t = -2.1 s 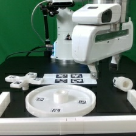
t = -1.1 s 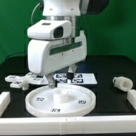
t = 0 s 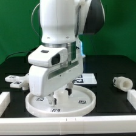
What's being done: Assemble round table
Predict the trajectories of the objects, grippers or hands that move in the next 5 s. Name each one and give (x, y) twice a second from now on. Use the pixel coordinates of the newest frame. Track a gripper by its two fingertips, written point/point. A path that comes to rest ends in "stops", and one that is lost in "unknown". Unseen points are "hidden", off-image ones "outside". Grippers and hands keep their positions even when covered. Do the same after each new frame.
white round tabletop: (61, 101) (60, 101) (73, 103) (88, 105) (98, 106) stops
gripper: (54, 104)/(67, 95) (57, 102)/(65, 97) (66, 102)/(74, 97) (86, 105)/(94, 100) (94, 106)/(103, 101) (89, 105)/(103, 97) (99, 83)/(117, 79) (112, 82)/(131, 79) (115, 81)/(135, 79) (116, 81)/(135, 79) (114, 81)/(134, 79)

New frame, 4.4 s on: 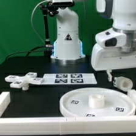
white cylindrical table leg: (123, 84) (123, 84) (123, 84) (123, 84) (123, 84) (119, 76) (115, 70) (115, 63) (112, 63) (108, 69) (103, 75)
gripper: (114, 81)/(135, 79) (114, 81)/(134, 79) (112, 82)/(132, 80) (114, 87)/(133, 86) (117, 88)/(130, 87) (116, 83)/(128, 81) (109, 73)/(121, 70) (110, 71)/(123, 68) (111, 64)/(125, 62) (103, 63)/(118, 61) (97, 70)/(112, 69)

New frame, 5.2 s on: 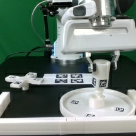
white cylindrical table leg: (101, 77) (99, 79) (99, 84) (98, 86) (97, 86) stops
gripper: (95, 71)/(110, 69) (93, 73)/(108, 72) (93, 79)/(108, 77) (93, 80)/(108, 79) (87, 76)/(109, 74) (86, 73)/(109, 71) (86, 76)/(109, 73) (86, 77)/(108, 72) (87, 77)/(105, 74) (89, 77)/(103, 74) (89, 76)/(104, 76)

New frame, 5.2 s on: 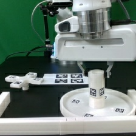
gripper: (89, 76)/(104, 76) (90, 75)/(102, 77) (97, 74)/(102, 78) (96, 74)/(101, 79) (92, 74)/(107, 79) (87, 76)/(110, 76) (87, 78)/(112, 75) (87, 79)/(109, 74) (89, 81)/(105, 74) (96, 84)/(100, 76) (102, 84)/(99, 76)

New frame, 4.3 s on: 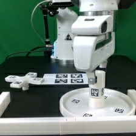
gripper: (93, 82)/(102, 75) (100, 84)/(99, 76) (104, 84)/(97, 77) (100, 83)/(96, 78) (98, 83)/(98, 78) (94, 83)/(100, 79) (91, 83)/(103, 80) (89, 82)/(104, 81) (89, 81)/(104, 82) (90, 80)/(101, 83) (96, 80)/(100, 84)

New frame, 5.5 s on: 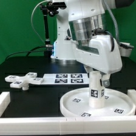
gripper: (93, 79)/(104, 85) (89, 81)/(108, 83) (87, 81)/(112, 80) (87, 83)/(110, 79) (90, 84)/(106, 77) (94, 85)/(100, 77) (102, 88)/(98, 79) (101, 88)/(93, 79) (99, 87)/(94, 81) (96, 87)/(95, 81) (93, 86)/(98, 81)

